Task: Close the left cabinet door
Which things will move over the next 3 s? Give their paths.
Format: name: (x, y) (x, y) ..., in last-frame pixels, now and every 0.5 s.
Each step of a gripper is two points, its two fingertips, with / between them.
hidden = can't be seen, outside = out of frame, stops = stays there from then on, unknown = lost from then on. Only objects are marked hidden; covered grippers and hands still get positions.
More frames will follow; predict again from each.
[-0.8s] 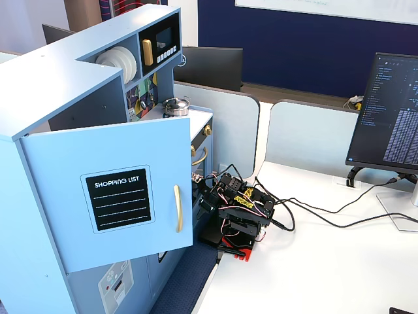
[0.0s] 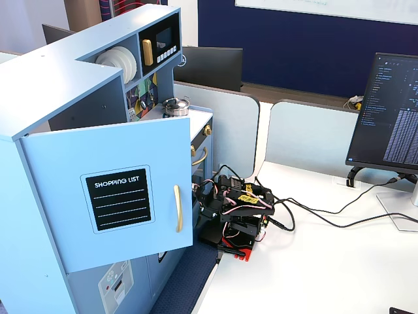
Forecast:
blue cabinet door with shopping list: (116, 192) (116, 192) (116, 192) (115, 190) (109, 185) (98, 178) (88, 171)
black robot gripper: (174, 216)/(180, 222) (212, 250)/(219, 259) (218, 275)/(229, 278) (193, 271)/(203, 276) (179, 255)/(187, 261) (170, 230)/(176, 236) (162, 205)/(165, 211)

